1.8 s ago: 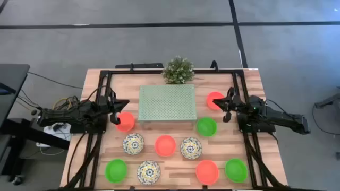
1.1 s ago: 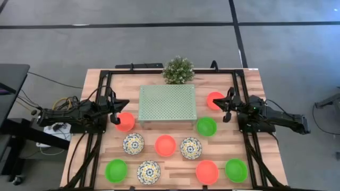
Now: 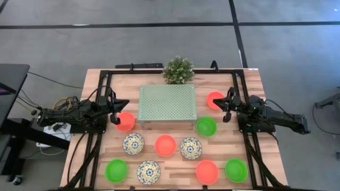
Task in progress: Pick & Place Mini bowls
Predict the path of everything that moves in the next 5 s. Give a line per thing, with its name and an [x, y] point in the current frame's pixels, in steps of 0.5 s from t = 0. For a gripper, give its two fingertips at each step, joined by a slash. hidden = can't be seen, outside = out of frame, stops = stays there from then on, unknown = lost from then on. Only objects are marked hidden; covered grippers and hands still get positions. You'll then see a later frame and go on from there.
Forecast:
robot's left gripper: [129, 101]/[129, 101] [129, 101]/[129, 101] [129, 101]/[129, 101] [129, 101]/[129, 101] [129, 101]/[129, 101] [129, 101]/[129, 101] [128, 102]/[128, 102] [127, 107]/[127, 108] [129, 99]/[129, 103] [139, 98]/[139, 103] [139, 98]/[139, 103]

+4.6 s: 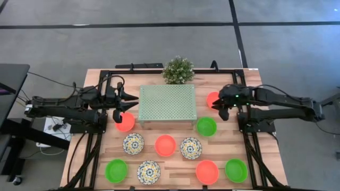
red mini bowl: [216, 101] [216, 101] [216, 101] [216, 101] [216, 101] [216, 101] [215, 100] [211, 95] [204, 93] [195, 97] [189, 99]
robot's right gripper: [211, 107]/[212, 104] [212, 106]/[214, 104] [213, 108]/[215, 106] [212, 107]/[214, 104] [212, 109]/[213, 107] [211, 109]/[213, 107] [214, 109]/[215, 107] [213, 106]/[213, 106] [194, 104]/[194, 104] [189, 110]/[189, 109] [187, 110]/[187, 108]

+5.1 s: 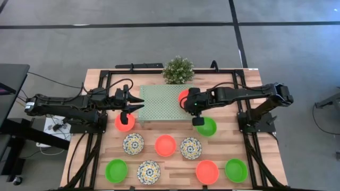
blue and yellow patterned bowl: [191, 148] [191, 148] [191, 148] [191, 148] [191, 148] [191, 148] [191, 148] [191, 148] [190, 148] [189, 150] [189, 155]
red mini bowl: [207, 172] [207, 172] [207, 172] [207, 172] [207, 172] [207, 172] [207, 172] [207, 172] [207, 172] [207, 172] [213, 178]
robot's left gripper: [144, 101]/[144, 105] [144, 101]/[144, 105] [151, 109]/[151, 114] [154, 122]/[153, 126] [154, 132]/[152, 136] stops
robot's right gripper: [187, 110]/[187, 108] [186, 117]/[185, 112] [193, 130]/[192, 124] [194, 135]/[193, 130] [191, 140]/[191, 135] [192, 141]/[192, 137] [194, 146]/[194, 142] [195, 161]/[195, 157] [194, 160]/[193, 155] [192, 160]/[192, 160] [186, 162]/[185, 162]

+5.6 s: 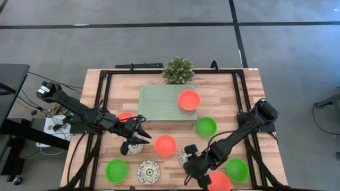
blue and yellow patterned bowl: [190, 158] [189, 157] [187, 157] [180, 151] [171, 129] [166, 104] [167, 98] stops
robot's left gripper: [151, 139]/[150, 143] [151, 140]/[149, 144] [151, 140]/[149, 144] [151, 140]/[149, 144] [151, 140]/[149, 144] [151, 140]/[149, 144] [151, 140]/[149, 144] [151, 140]/[149, 144] [151, 140]/[149, 144] [149, 145]/[147, 150] [151, 140]/[149, 144]
robot's right gripper: [190, 173]/[189, 168] [193, 174]/[191, 168] [191, 167]/[191, 166] [188, 168]/[188, 167] [174, 137]/[174, 137] [169, 112]/[169, 112] [171, 107]/[170, 107] [171, 109]/[171, 109] [171, 111]/[169, 108] [175, 123]/[173, 117] [192, 140]/[190, 135]

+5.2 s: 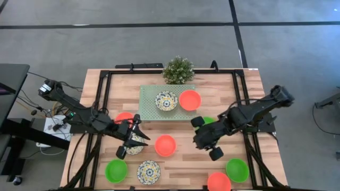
green mini bowl: [116, 171] [116, 171] [116, 171] [116, 172] [117, 173] [117, 175] [116, 175] [116, 175] [127, 150] [138, 125] [141, 107]
robot's left gripper: [150, 140]/[149, 145] [127, 159]/[126, 162] [115, 155]/[115, 157] [115, 156]/[115, 160] [113, 159]/[114, 162] [115, 162]/[116, 166] [114, 164]/[115, 167] [113, 167]/[113, 167] [127, 153]/[127, 153] [137, 121]/[137, 121] [133, 112]/[133, 112]

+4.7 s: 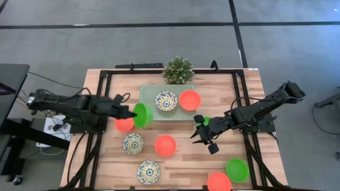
green mini bowl: [142, 115] [140, 102] [139, 91] [141, 101] [142, 101] [143, 100] [143, 100] [143, 100] [143, 100] [145, 100] [146, 97]
robot's left gripper: [136, 115]/[136, 115] [133, 103]/[133, 103] [133, 87]/[133, 87] [134, 94]/[134, 94] [138, 95]/[138, 95] [138, 92]/[139, 94] [143, 88]/[144, 90] [139, 88]/[140, 90] [127, 105]/[127, 105] [135, 105]/[135, 105] [138, 107]/[138, 107]

